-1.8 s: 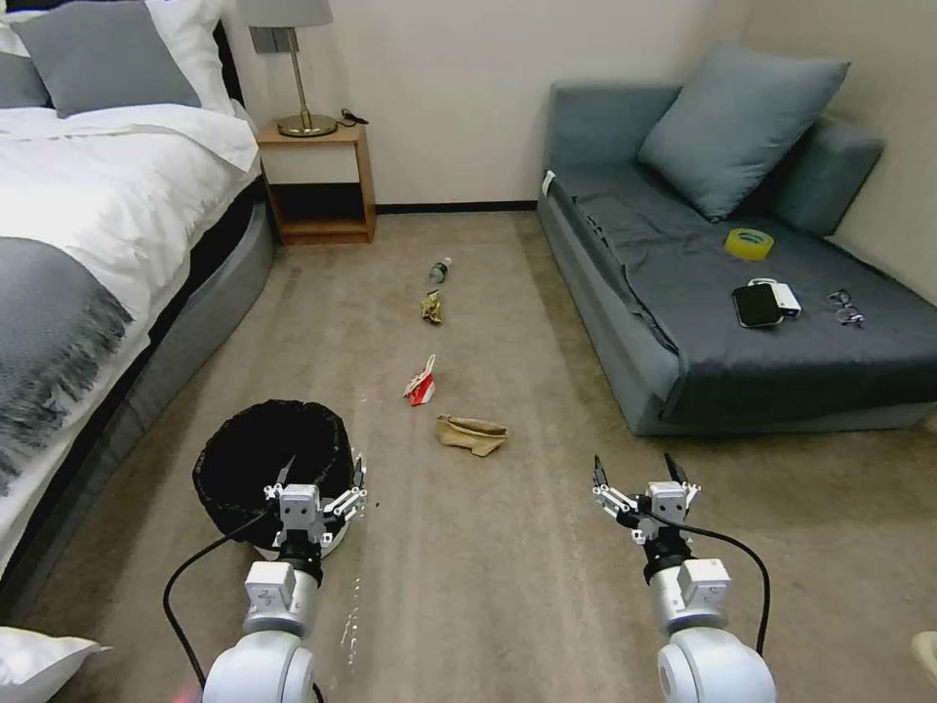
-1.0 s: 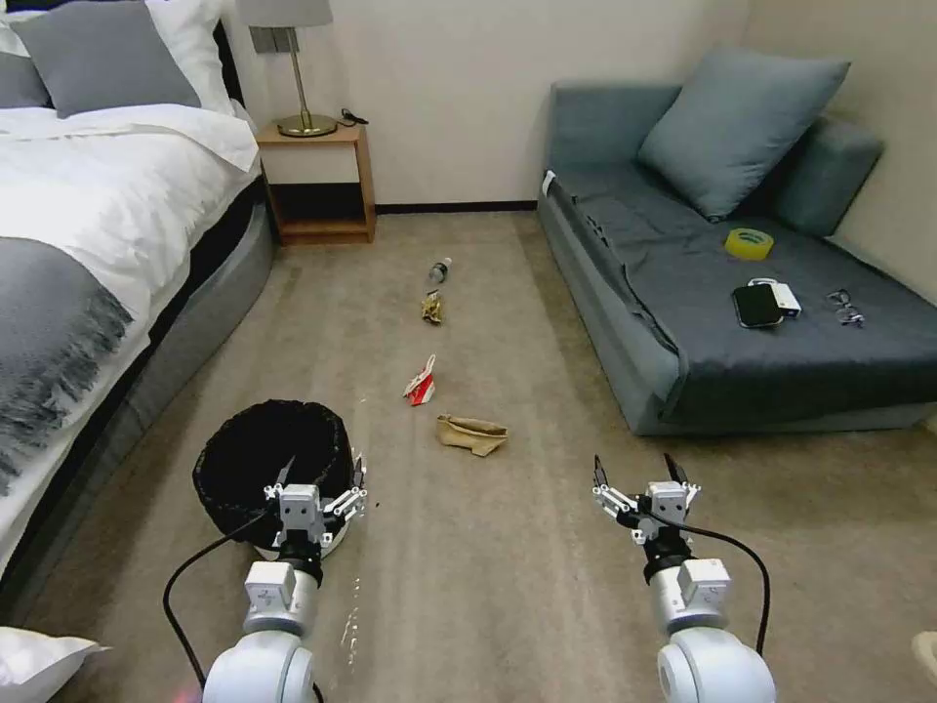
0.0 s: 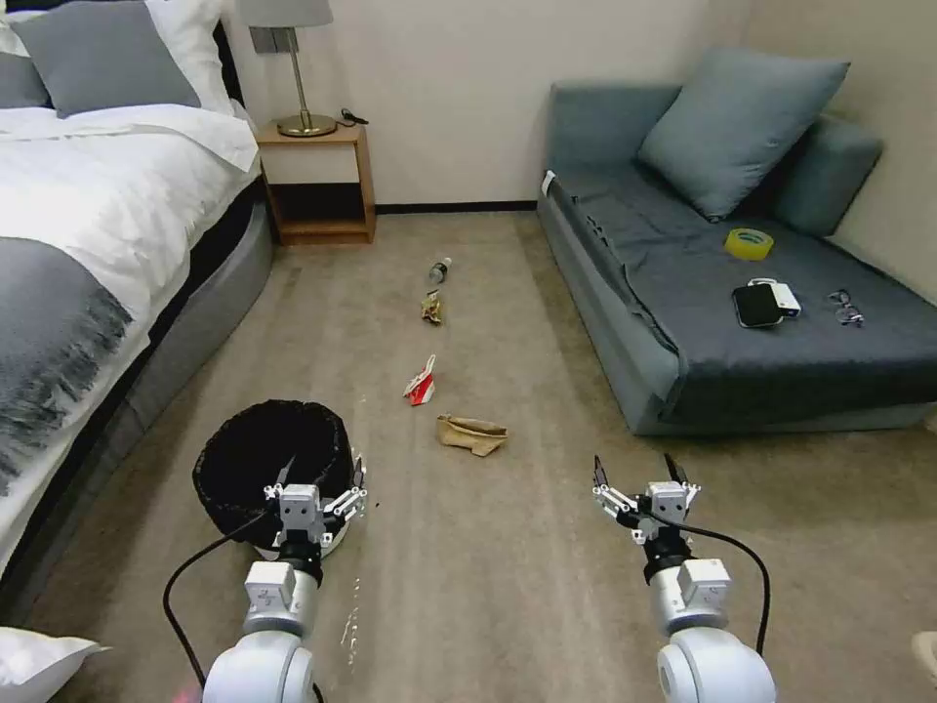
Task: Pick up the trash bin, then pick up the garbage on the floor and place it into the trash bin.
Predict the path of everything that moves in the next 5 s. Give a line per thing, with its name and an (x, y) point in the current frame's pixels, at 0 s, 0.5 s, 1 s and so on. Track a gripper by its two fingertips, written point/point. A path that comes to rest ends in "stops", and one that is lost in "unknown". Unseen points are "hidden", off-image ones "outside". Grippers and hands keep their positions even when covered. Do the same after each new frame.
robot's left gripper: (295, 464)/(361, 466) (295, 464)/(361, 466) (295, 464)/(361, 466) (295, 464)/(361, 466) (295, 464)/(361, 466) (295, 464)/(361, 466) (295, 464)/(361, 466) (258, 460)/(333, 453) (166, 484)/(240, 458) (160, 501)/(221, 467) (169, 510)/(224, 476)
robot's right gripper: (666, 460)/(599, 462) (666, 460)/(599, 462) (666, 460)/(599, 462) (666, 460)/(599, 462) (666, 460)/(599, 462) (666, 460)/(599, 462) (666, 460)/(599, 462) (671, 417)/(595, 419) (705, 408)/(626, 404) (692, 407)/(615, 405) (689, 407)/(614, 404)

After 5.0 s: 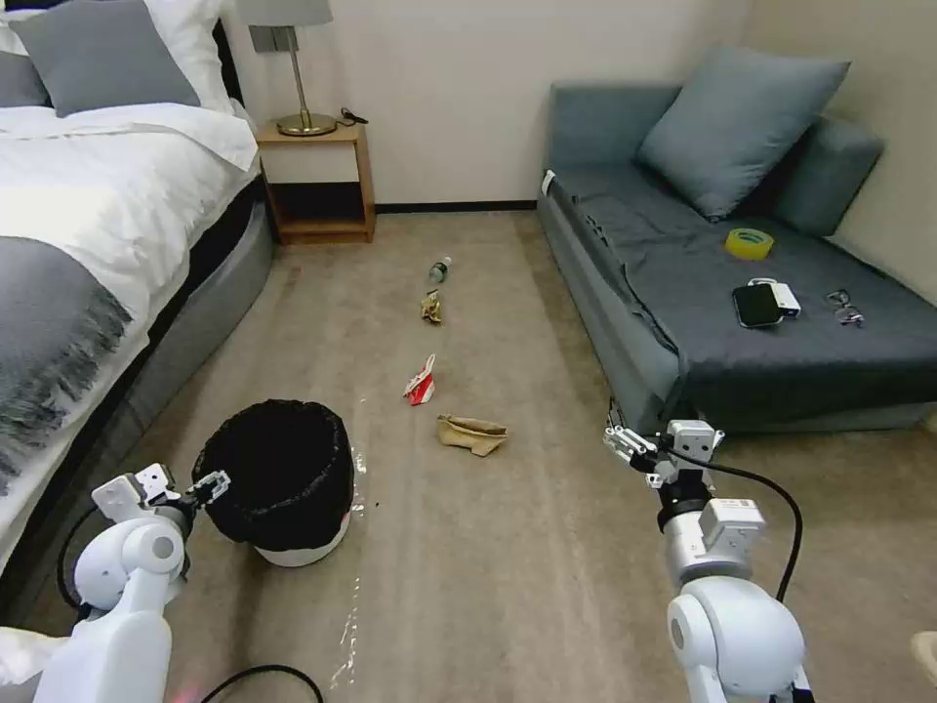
trash bin with black liner: (275, 482) (275, 482) (274, 481) (264, 484) (226, 499) (224, 498) (223, 497) (212, 494) (209, 494) (203, 491) (201, 486)
crumpled brown paper bag: (471, 435) (471, 435) (471, 435) (471, 435) (471, 435) (472, 449) (474, 476) (474, 511) (474, 554) (475, 586) (476, 596)
red and white wrapper: (420, 384) (420, 384) (420, 384) (420, 384) (420, 384) (420, 395) (419, 417) (415, 444) (411, 477) (409, 501) (408, 508)
gold snack wrapper: (432, 306) (432, 306) (432, 306) (432, 306) (432, 306) (432, 314) (432, 328) (430, 345) (427, 365) (425, 380) (425, 384)
robot's left gripper: (169, 510)/(224, 476) (199, 509)/(229, 489) (215, 502)/(217, 500) (187, 481)/(189, 480) (138, 503)/(140, 502) (137, 503)/(139, 502) (138, 501)/(140, 501) (128, 501)/(130, 500) (126, 502)/(127, 501) (122, 502)/(123, 501) (117, 495)/(119, 494)
robot's right gripper: (689, 407)/(614, 404) (688, 405)/(614, 402) (686, 404)/(613, 401) (696, 385)/(621, 382) (691, 379)/(616, 377) (684, 379)/(610, 380) (684, 382)/(610, 383) (681, 382)/(607, 385) (675, 381)/(602, 386) (654, 375)/(584, 382) (528, 413)/(482, 445)

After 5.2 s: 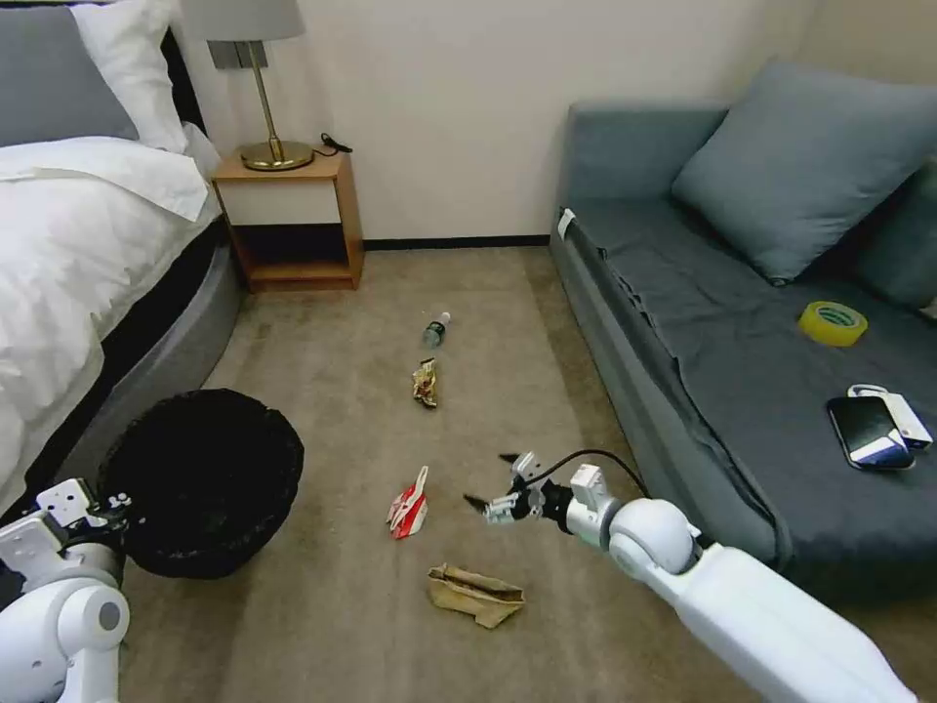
trash bin with black liner: (202, 483) (195, 494) (193, 499) (192, 499) (193, 499) (209, 503) (224, 507) (227, 508) (227, 507) (217, 507) (208, 505)
crumpled brown paper bag: (476, 596) (476, 596) (476, 596) (476, 593) (479, 584) (368, 535) (256, 486) (242, 498) (255, 521) (250, 521) (243, 520)
robot's left gripper: (117, 493)/(119, 492) (109, 507)/(111, 506) (107, 511)/(109, 510) (106, 511)/(108, 510) (108, 511)/(110, 510) (120, 515)/(122, 514) (146, 514)/(148, 514) (149, 514)/(151, 513) (144, 513)/(146, 512) (132, 514)/(133, 514) (121, 514)/(123, 513)
robot's right gripper: (504, 458)/(469, 498) (506, 517)/(487, 563) (506, 549)/(490, 597) (499, 568)/(489, 597) (494, 582)/(493, 585) (465, 509)/(465, 510) (284, 478)/(284, 478) (272, 487)/(261, 500) (293, 402)/(247, 440) (557, 327)/(493, 349) (584, 392)/(515, 403)

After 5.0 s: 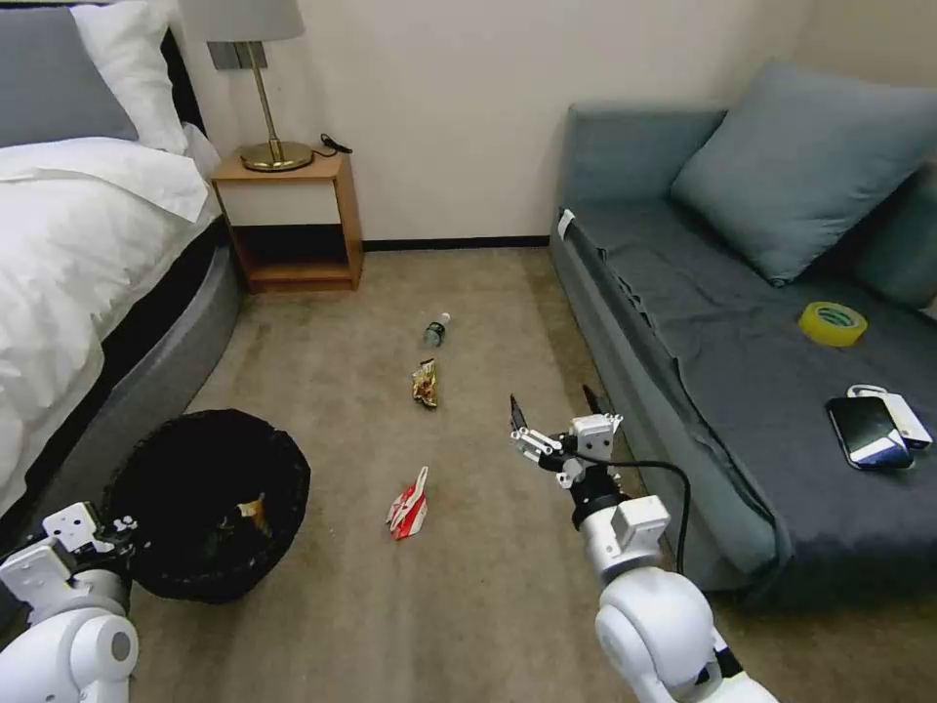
trash bin with black liner: (208, 505) (209, 505) (207, 505) (202, 510) (190, 514) (187, 516) stops
red and white wrapper: (408, 508) (403, 546) (398, 590) (397, 593) (397, 593) (397, 593) (397, 593) (397, 593) (397, 593) (395, 595) (373, 576)
gold snack wrapper: (425, 384) (421, 405) (419, 429) stops
robot's left gripper: (121, 514)/(123, 513) (121, 516)/(123, 515) (121, 515)/(123, 514) (114, 518)/(116, 517) (98, 525)/(100, 524) (103, 527)/(105, 526) (109, 529)/(111, 527) (106, 532)/(108, 531) stops
robot's right gripper: (584, 392)/(515, 403) (573, 395)/(505, 408) (546, 390)/(482, 405) (456, 449)/(409, 483) (431, 468)/(400, 515) (405, 502)/(400, 561) (396, 532)/(420, 582) (400, 543)/(424, 590) (399, 563)/(413, 591) (405, 577)/(405, 578) (386, 558)/(386, 558)

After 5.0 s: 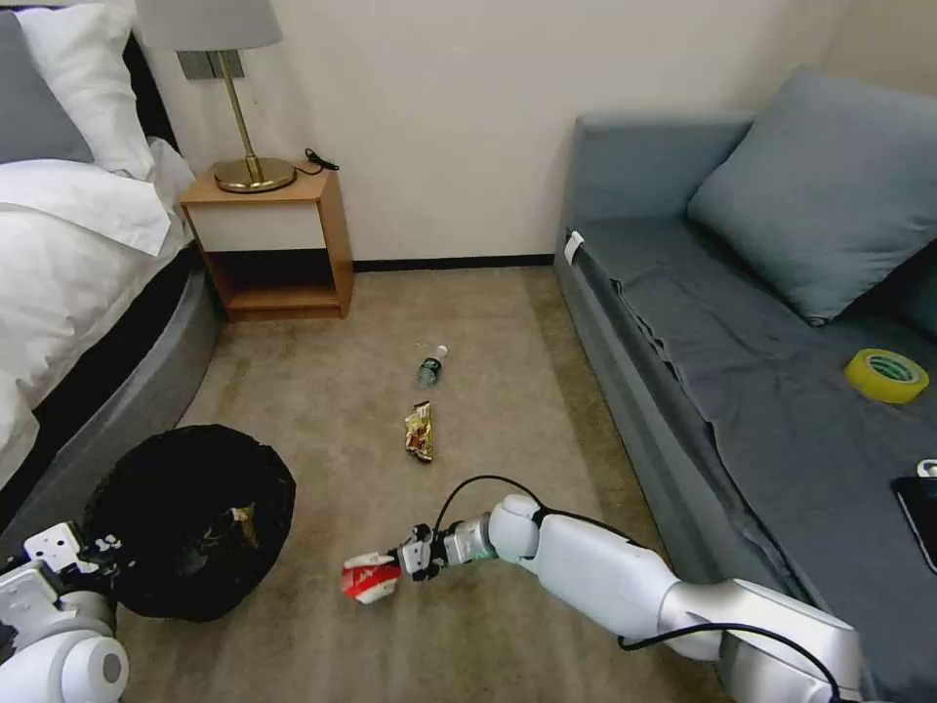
trash bin with black liner: (190, 521) (201, 519) (212, 517) (215, 513) (217, 513) (205, 509) (193, 508) (190, 507) (187, 507) (183, 501) (179, 504)
crumpled brown paper bag: (230, 530) (239, 527) (247, 524) (255, 521) (256, 521) (248, 517) (239, 515) (236, 513) stops
red and white wrapper: (373, 576) (307, 514) (242, 453) (239, 495) (209, 539) (200, 536) (188, 535) (183, 533) stops
gold snack wrapper: (419, 432) (419, 432) (419, 432) (419, 432) (419, 432) (419, 432) (419, 434) (419, 439) (416, 485) (410, 565) (410, 565)
robot's left gripper: (102, 534)/(104, 533) (107, 533)/(109, 532) (129, 527)/(131, 526) (135, 524)/(137, 523) (133, 524)/(134, 523) (119, 521)/(121, 520) (103, 522)/(105, 521) (101, 521)/(103, 520) (98, 521)/(100, 520) (93, 518)/(95, 517) (89, 519)/(91, 518)
robot's right gripper: (386, 558)/(386, 558) (367, 440)/(367, 441) (267, 454)/(267, 454) (256, 469)/(246, 485) (287, 371)/(244, 415) (544, 270)/(479, 287) (611, 373)/(539, 376) (595, 382)/(526, 389) (584, 381)/(515, 390) (560, 389)/(495, 399) (487, 419)/(435, 428)

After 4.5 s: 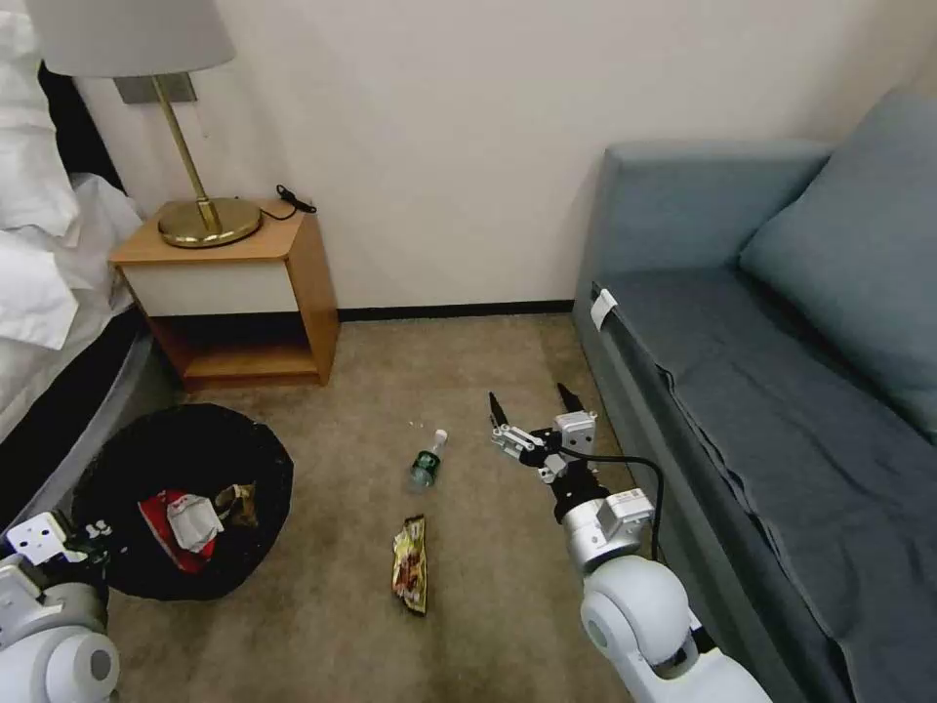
trash bin with black liner: (183, 501) (179, 504) (176, 507) (171, 508) (166, 507) (165, 507) (167, 508) (168, 508) (171, 508) (182, 511) (195, 512)
gold snack wrapper: (410, 565) (410, 565) (410, 565) (410, 565) (410, 565) (409, 566) (409, 568) (406, 576) (401, 558) (391, 495) (325, 500)
robot's left gripper: (93, 518)/(95, 517) (89, 519)/(91, 518) (88, 524)/(90, 523) (67, 528)/(69, 526) (69, 525)/(71, 524) (71, 526)/(74, 525) (74, 527)/(76, 526) (77, 527)/(79, 526) (81, 527)/(82, 526) (92, 528)/(94, 527) (117, 529)/(119, 528)
robot's right gripper: (560, 389)/(495, 399) (487, 419)/(435, 428) (451, 484)/(406, 500) (451, 535)/(410, 558) (448, 550)/(408, 576) (438, 560)/(401, 589) (425, 564)/(404, 581) (410, 570)/(410, 570) (402, 557)/(402, 557) (399, 490)/(399, 490) (299, 392)/(299, 392)

